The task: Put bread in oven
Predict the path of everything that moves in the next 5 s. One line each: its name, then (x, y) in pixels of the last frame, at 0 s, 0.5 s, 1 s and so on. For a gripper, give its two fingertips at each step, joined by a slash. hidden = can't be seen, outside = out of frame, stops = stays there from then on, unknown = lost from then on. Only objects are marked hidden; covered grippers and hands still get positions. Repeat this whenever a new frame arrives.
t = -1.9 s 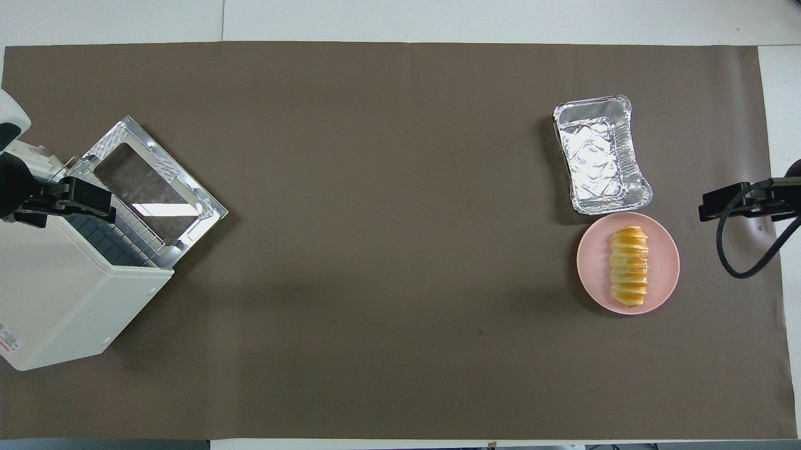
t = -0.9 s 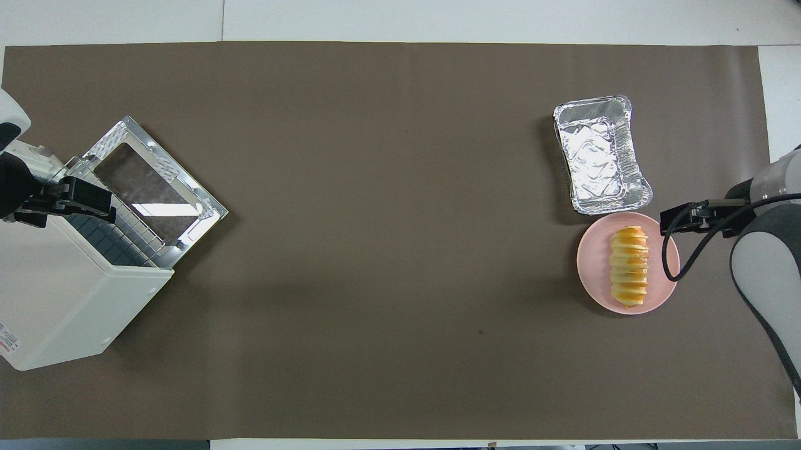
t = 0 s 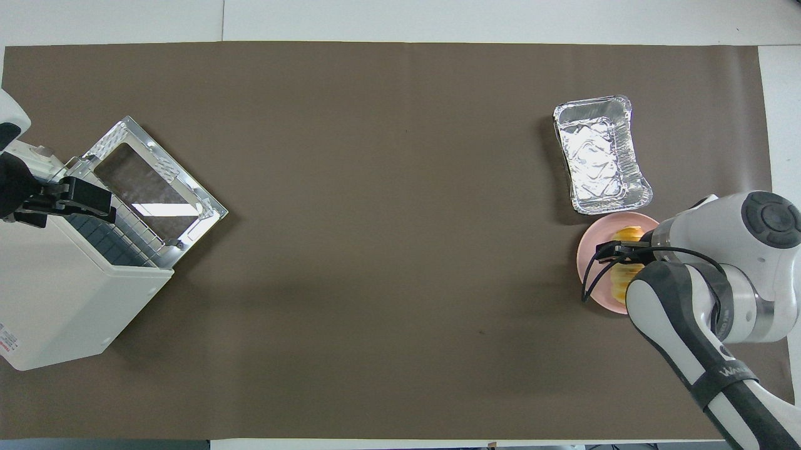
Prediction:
yellow ridged bread: (628, 266) (628, 266) (625, 265) (646, 216) (642, 172) (607, 155) (586, 160) (584, 160) (584, 160) (587, 159) (536, 143)
foil tray: (602, 155) (602, 155) (602, 155) (602, 155) (602, 155) (602, 155) (601, 155) (601, 155) (601, 155) (602, 154) (550, 136)
robot's right gripper: (650, 263)/(604, 258) (639, 267)/(609, 263) (633, 266)/(627, 265) (656, 221)/(651, 221) (645, 171)/(641, 171) (617, 156)/(608, 156) (636, 158)/(594, 159) (671, 147)/(627, 153) (648, 153)/(620, 157) (627, 161)/(626, 161) (585, 141)/(584, 141)

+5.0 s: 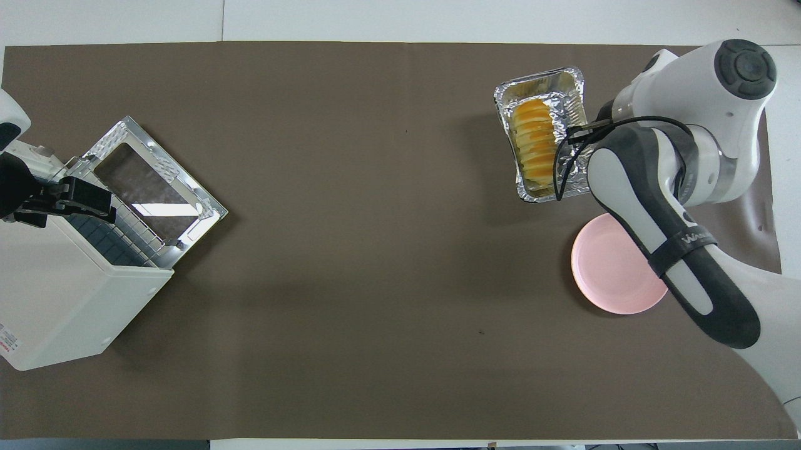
yellow ridged bread: (534, 143) (468, 139) (399, 162) (369, 181) (368, 188) stops
foil tray: (548, 135) (478, 135) (407, 160) (376, 180) (376, 186) stops
robot's left gripper: (108, 215)/(42, 220) (108, 215)/(42, 220) (108, 215)/(42, 220) (108, 215)/(42, 220) (108, 215)/(42, 220) (110, 214)/(44, 219) (129, 188)/(62, 194) (302, 161)/(246, 171) (381, 162)/(331, 166) (426, 168)/(381, 172) (431, 174)/(386, 180)
robot's right gripper: (581, 141)/(581, 141) (453, 165)/(452, 165) (414, 180)/(413, 180) (411, 188)/(410, 188) (417, 196)/(390, 194) (526, 160)/(475, 159) (682, 169)/(618, 170) (769, 203)/(699, 200) (759, 204)/(691, 201) stops

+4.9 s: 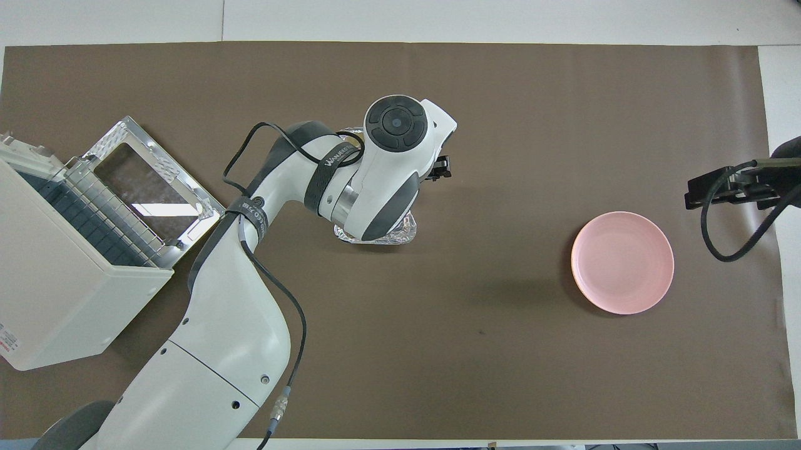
yellow ridged bread: (368, 188) (368, 188) (368, 188) (370, 188) (358, 186) (311, 181) (221, 174) (156, 171) (131, 175) (112, 177) (105, 184)
foil tray: (376, 186) (376, 186) (376, 186) (378, 186) (365, 184) (316, 178) (224, 167) (155, 165) (130, 170) (110, 173) (101, 180)
robot's left gripper: (431, 175)/(386, 179) (430, 180)/(387, 186) (429, 191)/(396, 197) (414, 195)/(411, 196) (385, 187)/(384, 188) (317, 158)/(316, 159) (236, 137)/(235, 138) (192, 140)/(191, 140) (174, 152)/(174, 153) (148, 149)/(148, 150) (147, 158)/(147, 159)

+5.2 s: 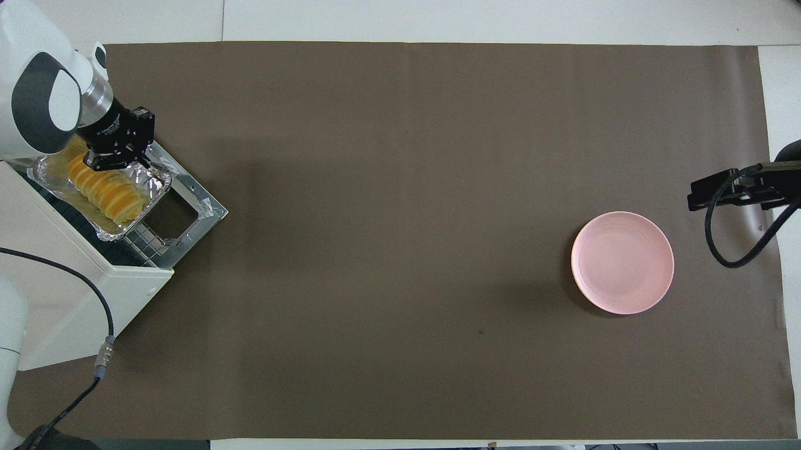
yellow ridged bread: (104, 188) (92, 193) (84, 199) (81, 203) (87, 203) (88, 210) (85, 219) (82, 222) stops
foil tray: (100, 183) (90, 187) (82, 192) (79, 197) (85, 197) (86, 200) (83, 206) (81, 209) stops
robot's left gripper: (146, 162)/(145, 163) (133, 168)/(132, 169) (121, 172)/(120, 173) (118, 173)/(117, 174) (126, 179)/(125, 179) (132, 191)/(131, 191) (125, 202)/(125, 202) (117, 201)/(116, 201) (118, 204)/(117, 204) (115, 208)/(114, 209) (115, 208)/(113, 209)

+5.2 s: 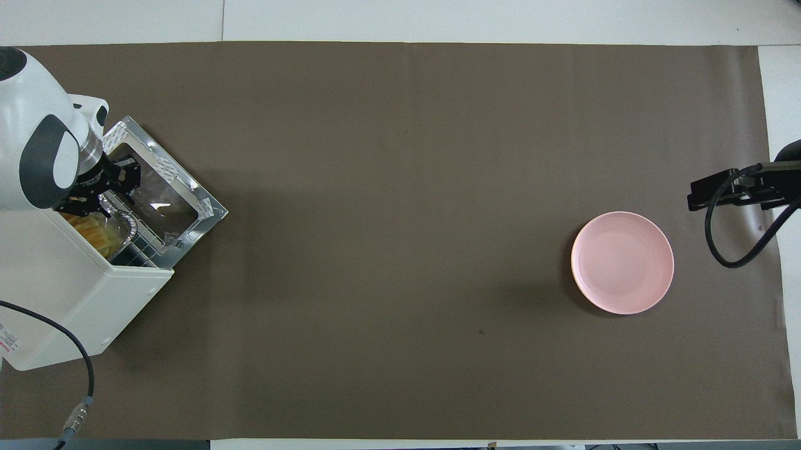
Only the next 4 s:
robot's left gripper: (125, 202)/(107, 212) (136, 192)/(92, 215) (137, 182)/(87, 207) (126, 165)/(74, 192) (118, 179)/(55, 198) (79, 205)/(9, 215) (94, 225)/(26, 226) (91, 222)/(26, 220) (107, 224)/(43, 218)

